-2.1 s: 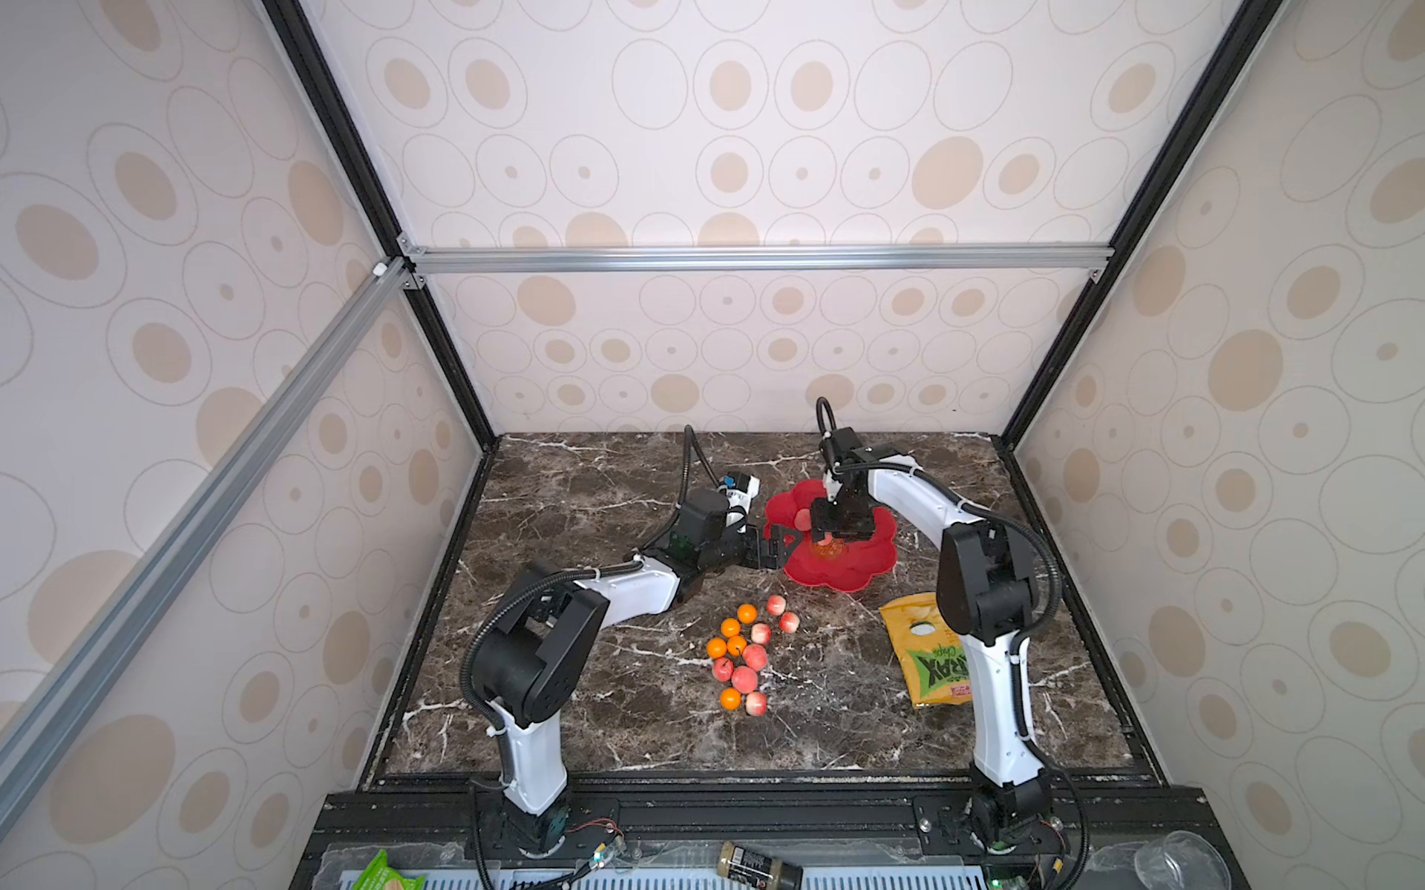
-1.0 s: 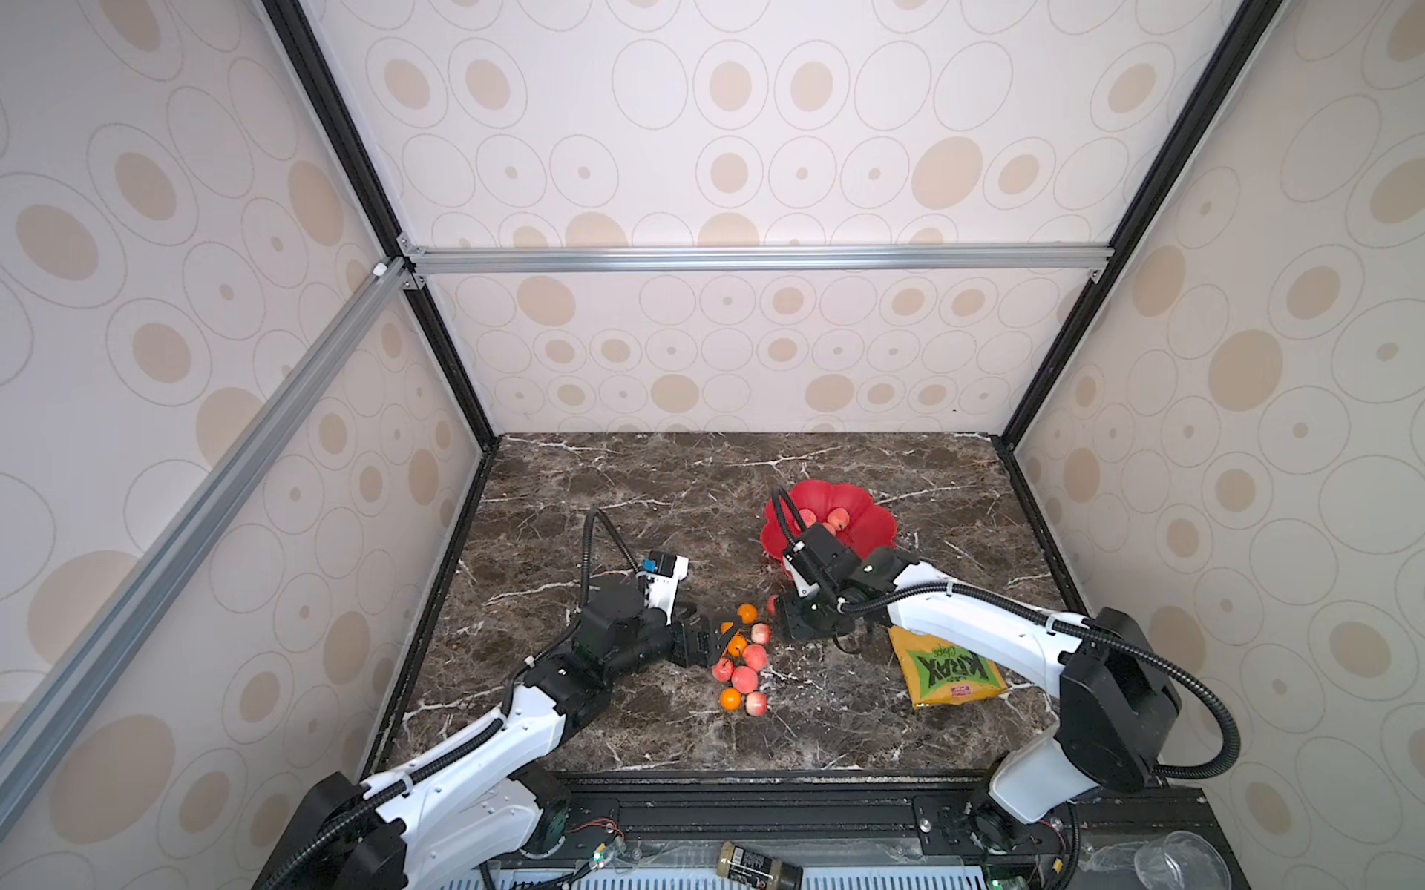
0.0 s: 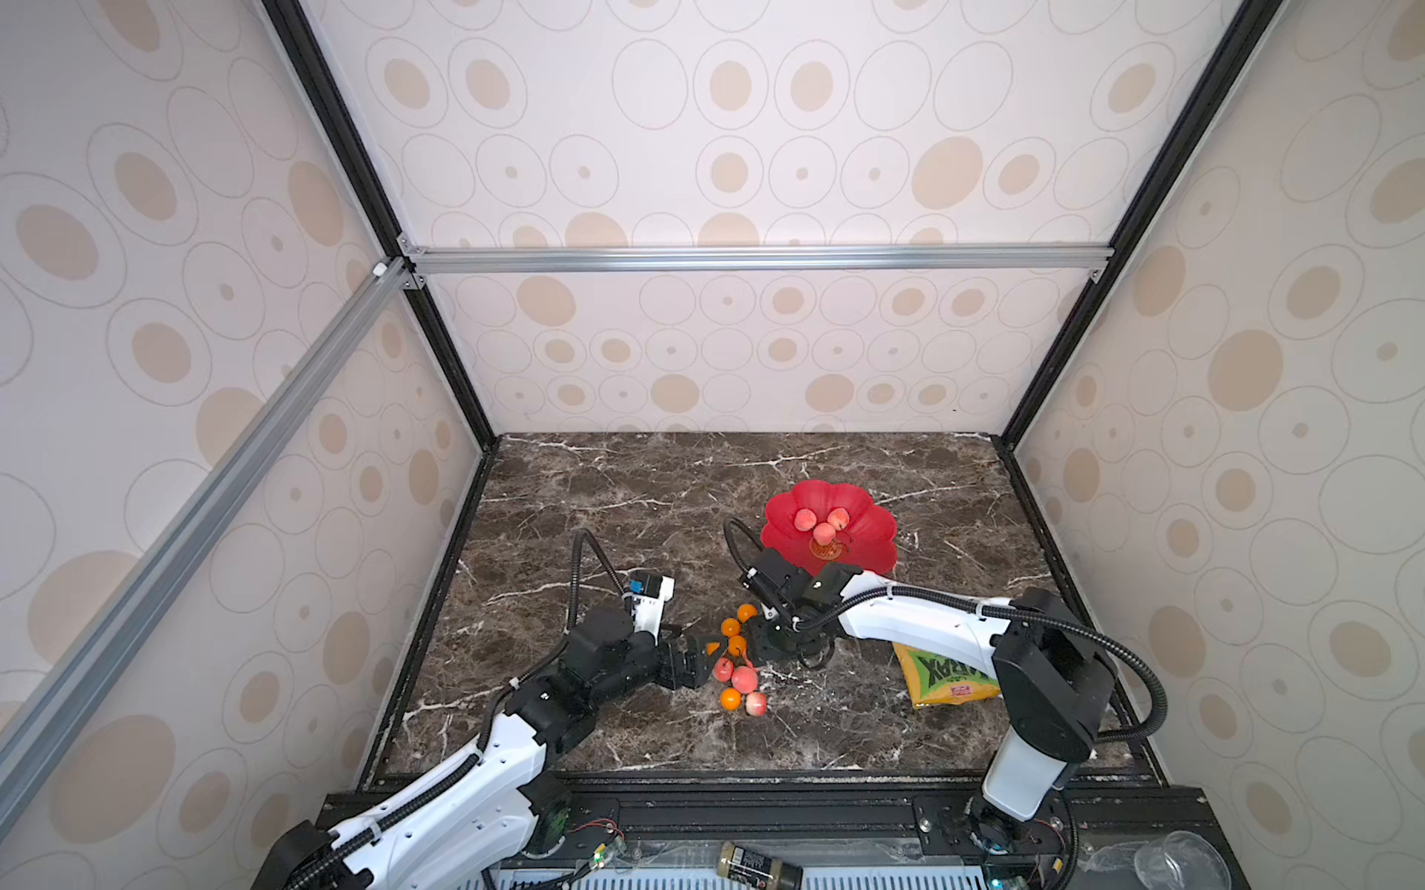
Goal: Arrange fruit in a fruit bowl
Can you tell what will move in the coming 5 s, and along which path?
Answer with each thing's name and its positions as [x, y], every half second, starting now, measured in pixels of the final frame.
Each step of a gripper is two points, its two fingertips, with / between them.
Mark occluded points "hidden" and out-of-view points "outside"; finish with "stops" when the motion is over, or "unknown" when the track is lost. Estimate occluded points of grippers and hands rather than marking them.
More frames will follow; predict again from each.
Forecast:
small red and cream apple: [755, 703] [755, 703] [755, 703] [755, 703] [755, 703] [755, 703] [755, 703] [755, 703] [757, 716] [762, 736] [743, 772]
left gripper: [719, 647]/[704, 683] [719, 647]/[704, 683] [719, 647]/[704, 683] [719, 647]/[704, 683] [720, 647]/[705, 683] [721, 647]/[706, 683] [721, 647]/[706, 683] [721, 647]/[706, 683] [728, 639]/[713, 676] [739, 625]/[726, 663] [753, 610]/[739, 648]
right gripper: [746, 659]/[773, 661] [745, 660]/[772, 662] [744, 662]/[771, 664] [744, 663]/[770, 665] [744, 665]/[770, 665] [744, 665]/[770, 665] [745, 665]/[767, 665] [746, 665]/[766, 665] [753, 663]/[773, 664] [764, 659]/[784, 661] [775, 651]/[795, 654]

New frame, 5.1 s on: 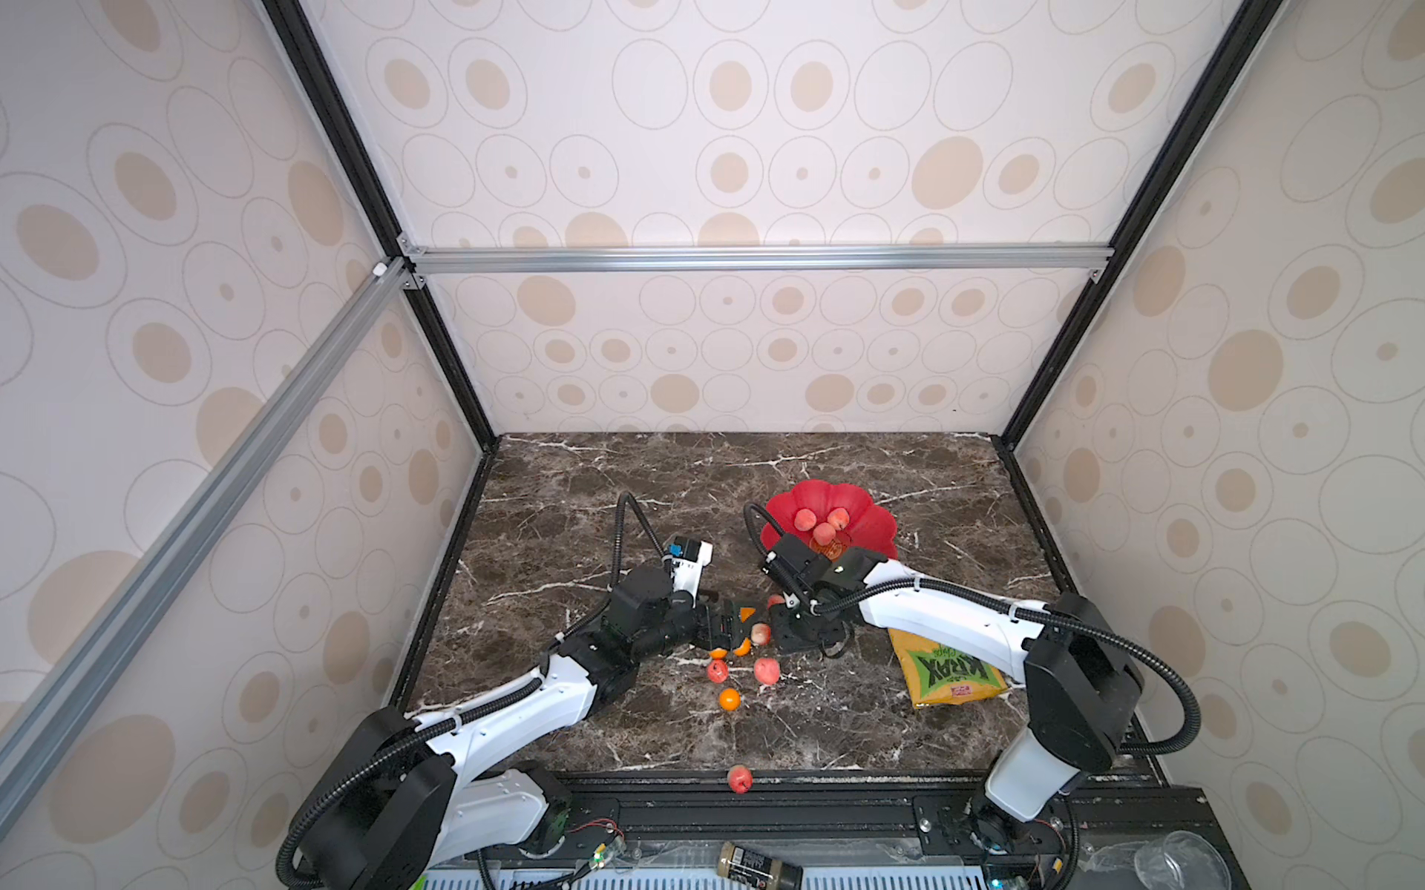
left gripper: [755, 607]/[741, 645] [766, 594]/[753, 632] [777, 581]/[764, 619] [801, 559]/[787, 595] [828, 534]/[813, 567] [830, 534]/[813, 567] [830, 534]/[813, 567] [830, 534]/[813, 567] [828, 531]/[811, 565] [810, 547]/[794, 582] [770, 585]/[757, 623]
right gripper: [777, 650]/[797, 652] [798, 629]/[818, 632] [820, 609]/[840, 611] [834, 577]/[855, 579] [846, 541]/[868, 543] [845, 539]/[867, 541] [842, 538]/[864, 541] [840, 540]/[865, 542] [842, 533]/[869, 536] [838, 546]/[865, 550] [822, 592]/[848, 596]

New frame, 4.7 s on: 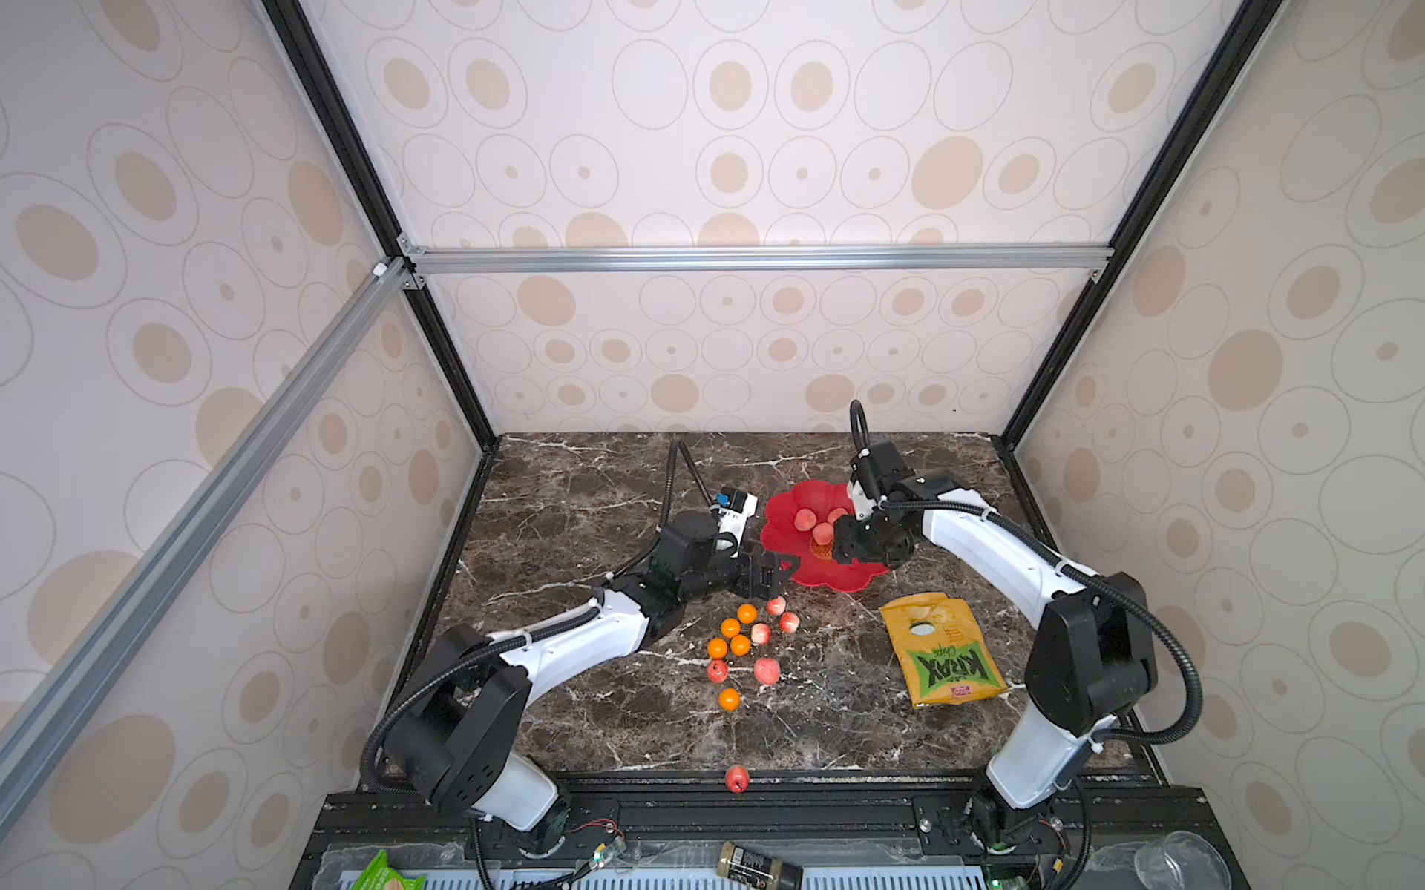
left gripper: [799, 558]/[784, 594] [758, 602]/[745, 640] [735, 637]/[721, 674] [726, 661]/[710, 696] stops
right gripper: [835, 558]/[862, 563] [806, 608]/[832, 612] [774, 640]/[801, 643] [755, 661]/[781, 661] stops

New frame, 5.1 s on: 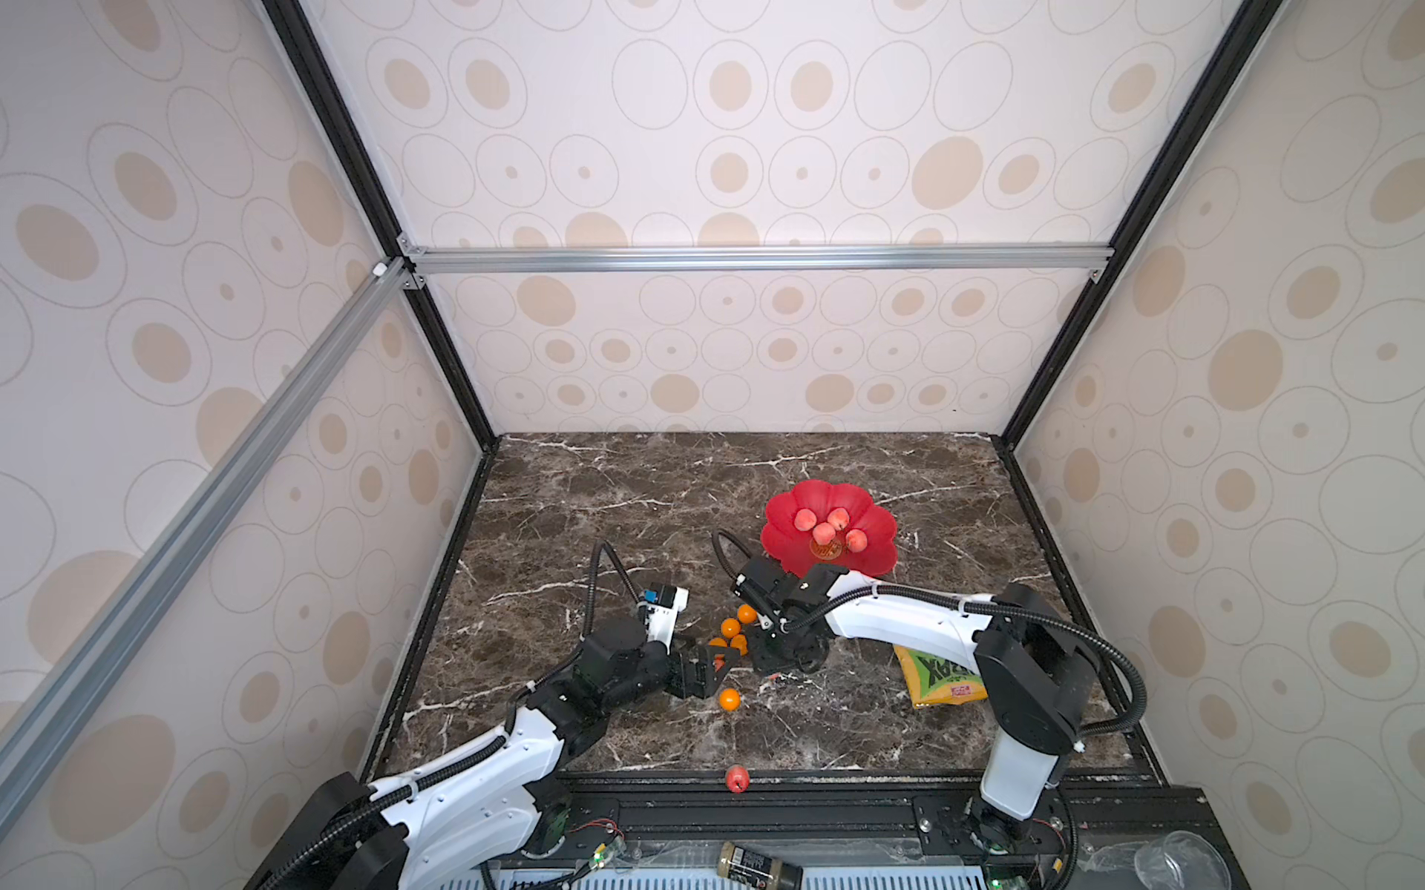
pink peach: [770, 665] hidden [835, 590] [837, 566] [839, 543] [839, 545] [839, 547] [839, 547] [839, 547] [839, 547] hidden
left gripper: [733, 656]/[717, 694] [757, 610]/[741, 647] [802, 565]/[786, 603] [815, 551]/[799, 586] [828, 536]/[813, 570] [826, 539]/[810, 572] [823, 541]/[808, 574] [821, 541]/[805, 575] [819, 541]/[803, 576] [802, 554]/[787, 590] [766, 587]/[750, 623]
right gripper: [759, 670]/[781, 667] [781, 645]/[804, 645] [824, 590]/[846, 592] [825, 567]/[848, 568] [826, 545]/[851, 545] [826, 546]/[852, 546] [827, 547]/[853, 547] [829, 545]/[856, 546] [831, 544]/[858, 546] [828, 555]/[854, 557] [815, 585]/[842, 587]

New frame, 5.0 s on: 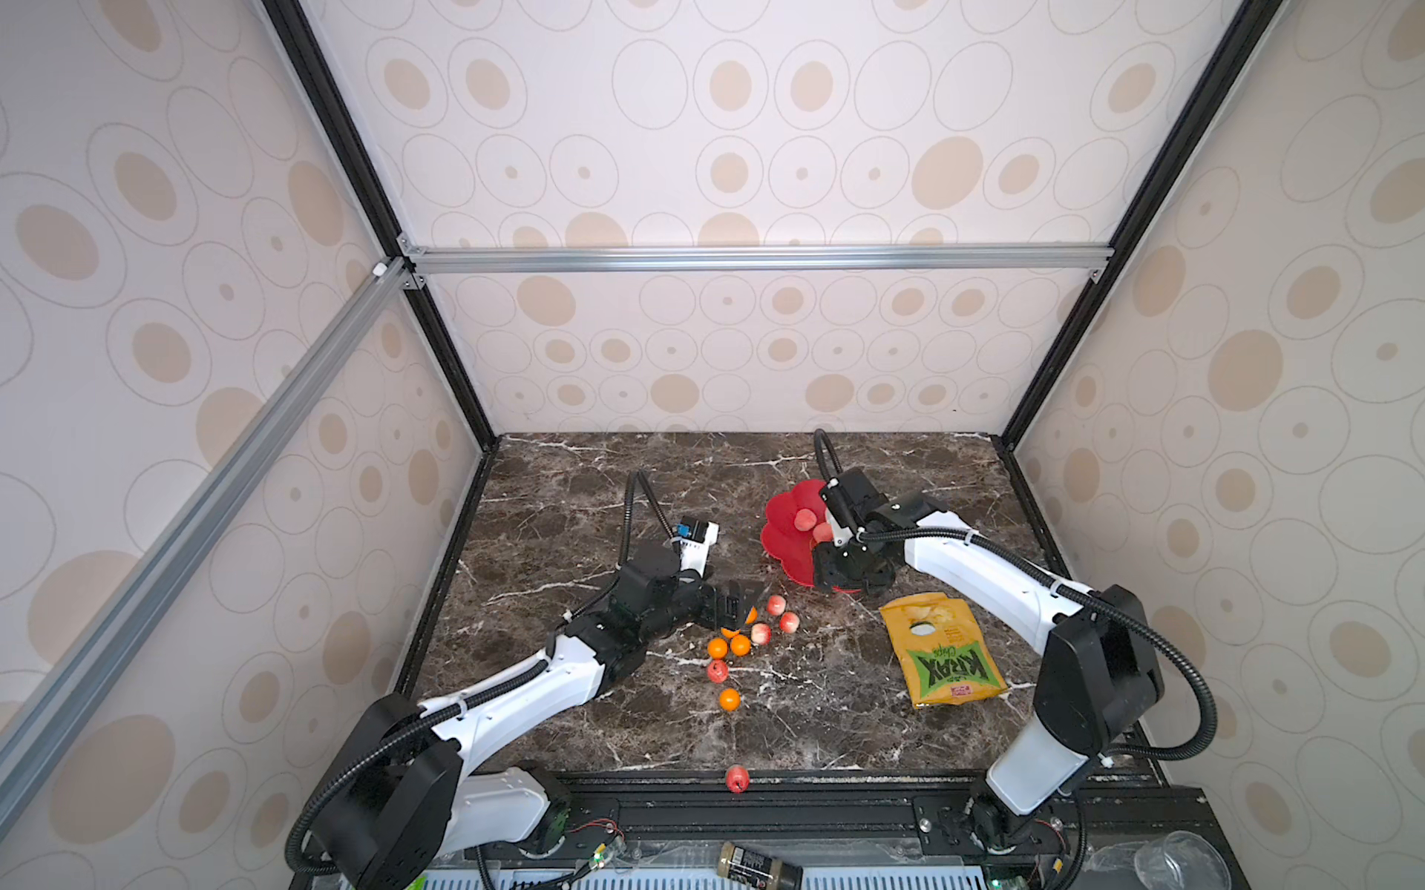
left gripper: [766, 587]/[750, 623] [737, 617]/[721, 654] [708, 647]/[692, 685] [698, 656]/[682, 693] [688, 664]/[672, 701] stops
right gripper: [815, 585]/[842, 587] [785, 633]/[812, 634] [755, 681]/[781, 681] [741, 723]/[767, 721] [726, 766]/[753, 762] [724, 777]/[750, 773] stops

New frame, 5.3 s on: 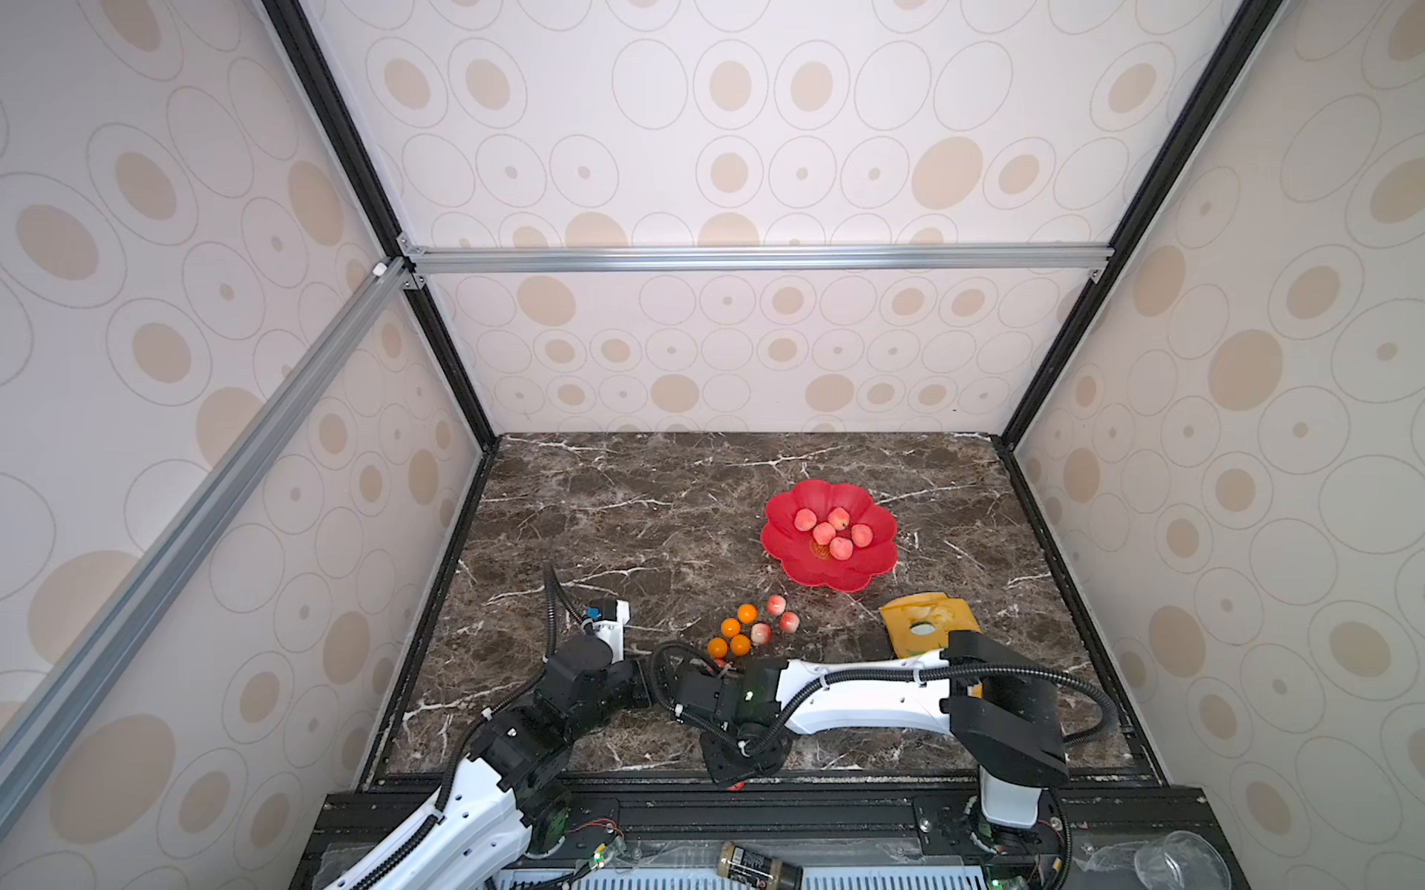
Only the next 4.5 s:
small red and cream apple: [737, 779] [749, 730] [796, 656] [825, 609] [836, 581] [843, 561] [840, 561] stops
left gripper: [679, 665]/[663, 703] [694, 649]/[679, 686] [729, 601]/[715, 639] [760, 566]/[746, 603] [784, 545]/[771, 580] [802, 531]/[788, 564] [802, 532]/[788, 565] [802, 535]/[788, 568] [802, 536]/[788, 570] [784, 545]/[770, 583]
right gripper: [726, 783]/[748, 779] [738, 733]/[760, 730] [785, 656]/[807, 656] [813, 607]/[836, 609] [825, 579]/[847, 581] [832, 559]/[854, 561] [829, 561]/[851, 561] [827, 561]/[852, 561] [824, 558]/[853, 561] [833, 541]/[859, 545]

